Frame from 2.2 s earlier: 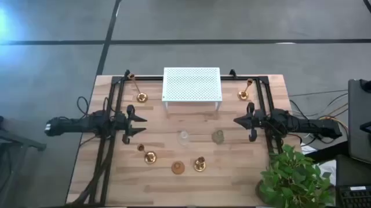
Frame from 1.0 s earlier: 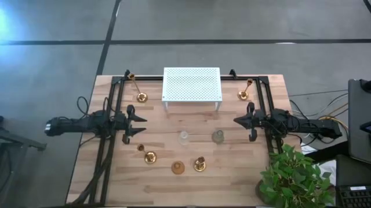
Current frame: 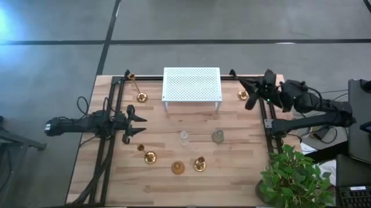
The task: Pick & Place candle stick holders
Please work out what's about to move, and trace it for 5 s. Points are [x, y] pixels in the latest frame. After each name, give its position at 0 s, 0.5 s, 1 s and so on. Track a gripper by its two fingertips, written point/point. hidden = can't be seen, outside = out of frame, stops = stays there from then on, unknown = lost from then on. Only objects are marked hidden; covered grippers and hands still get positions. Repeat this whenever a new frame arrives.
robot's right gripper: [239, 79]/[239, 79] [222, 81]/[222, 80] [229, 85]/[229, 85] [243, 80]/[243, 80] [235, 84]/[235, 84] [226, 91]/[226, 91] [239, 102]/[239, 102] [230, 125]/[230, 125] [223, 136]/[223, 136] [231, 134]/[231, 134] [235, 128]/[235, 128]

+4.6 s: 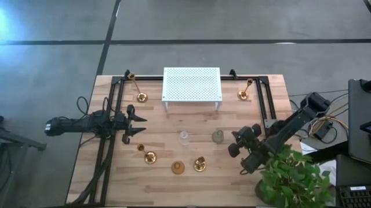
green glass candlestick holder: [218, 137] [218, 137] [218, 137] [218, 137] [217, 137] [215, 137] [214, 137] [214, 132] [211, 116] [201, 92] [193, 78]
robot's right gripper: [233, 132]/[233, 132] [234, 126]/[234, 126] [228, 131]/[228, 131] [226, 135]/[226, 135] [221, 139]/[223, 132] [214, 141]/[217, 132] [210, 138]/[212, 134] [211, 134]/[213, 131] [214, 115]/[215, 112] [204, 87]/[206, 83] [188, 79]/[189, 75]

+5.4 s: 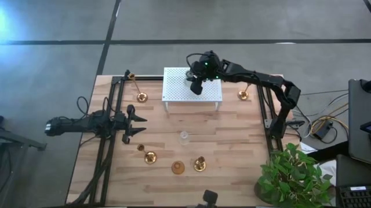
robot's right gripper: [187, 78]/[189, 75] [187, 76]/[189, 73] [189, 79]/[191, 76] [190, 80]/[192, 77] [190, 81]/[191, 78] [189, 82]/[191, 79] [189, 82]/[191, 78] [188, 83]/[193, 76] [201, 77]/[206, 67] [221, 77]/[225, 65] [221, 101]/[221, 89]

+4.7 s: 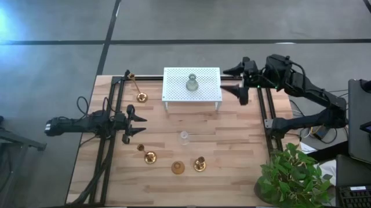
clear glass candlestick holder: [184, 138] [184, 138] [184, 138] [184, 138] [184, 138] [184, 138] [184, 138] [184, 138] [185, 136] [189, 128] [195, 113]
robot's right gripper: [221, 87]/[223, 74] [219, 107]/[219, 96] [218, 120]/[218, 112] [208, 127]/[208, 119] [198, 134]/[198, 128] [194, 140]/[193, 132] [183, 141]/[182, 132] [180, 144]/[179, 136] [180, 141]/[180, 137] [185, 137]/[184, 133] [196, 110]/[196, 106]

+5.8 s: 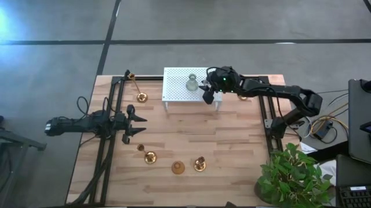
clear glass candlestick holder: [205, 87] [206, 80] stops
robot's right gripper: [199, 86]/[201, 82] [201, 79]/[203, 76] [200, 78]/[202, 74] [200, 77]/[203, 74] [201, 76]/[203, 72] [200, 75]/[202, 72] [198, 74]/[202, 68] [203, 68]/[209, 60] [227, 88]/[229, 81] [223, 113]/[223, 113] [224, 121]/[224, 121]

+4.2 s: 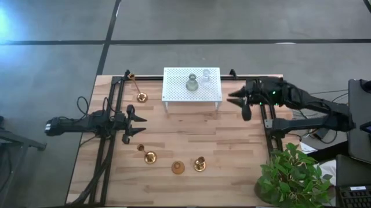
robot's left gripper: [147, 121]/[146, 129] [147, 121]/[146, 129] [147, 121]/[146, 129] [147, 121]/[146, 129] [147, 121]/[146, 129] [147, 121]/[146, 129] [146, 120]/[145, 127] [145, 134]/[141, 141] [147, 143]/[143, 150] [146, 150]/[141, 156] [148, 146]/[143, 153]
robot's right gripper: [227, 100]/[228, 96] [220, 117]/[220, 117] [227, 120]/[227, 120] [233, 119]/[233, 119] stops

